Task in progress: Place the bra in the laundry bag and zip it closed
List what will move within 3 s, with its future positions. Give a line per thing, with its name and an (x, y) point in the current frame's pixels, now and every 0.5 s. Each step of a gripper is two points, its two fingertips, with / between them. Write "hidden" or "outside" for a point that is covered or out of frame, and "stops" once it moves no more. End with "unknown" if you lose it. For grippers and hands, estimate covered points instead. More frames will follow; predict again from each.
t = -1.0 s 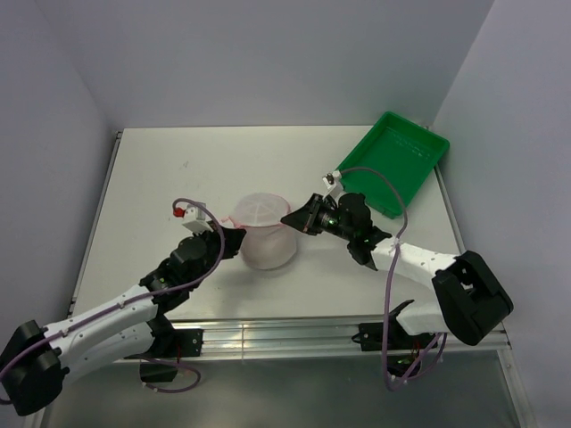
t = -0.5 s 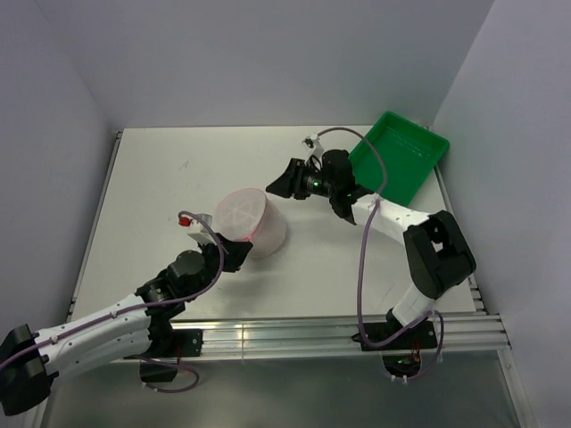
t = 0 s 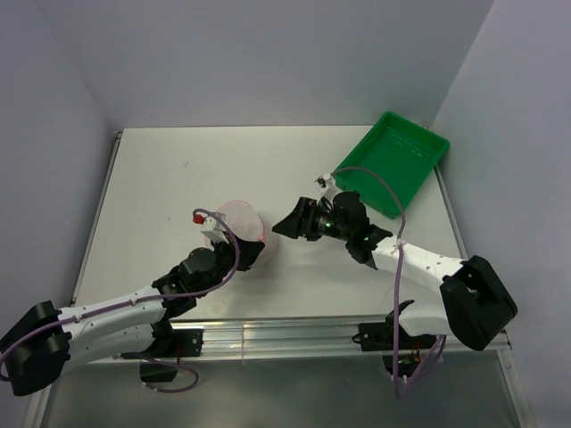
pink-trimmed mesh laundry bag: (243, 234) (243, 234) (243, 234) (248, 225) (250, 221) (248, 226) (248, 226)
robot's left gripper: (263, 243)/(263, 243) (265, 244)/(265, 244) (264, 244)/(264, 244) (245, 246)/(245, 246) (234, 249)/(234, 249) (206, 210)/(232, 208) (162, 220)/(188, 215)
robot's right gripper: (274, 227)/(287, 229) (263, 227)/(269, 228) (261, 223)/(261, 223) (270, 205)/(270, 205) (271, 203)/(271, 203) (281, 185)/(302, 186) (333, 200)/(355, 197)

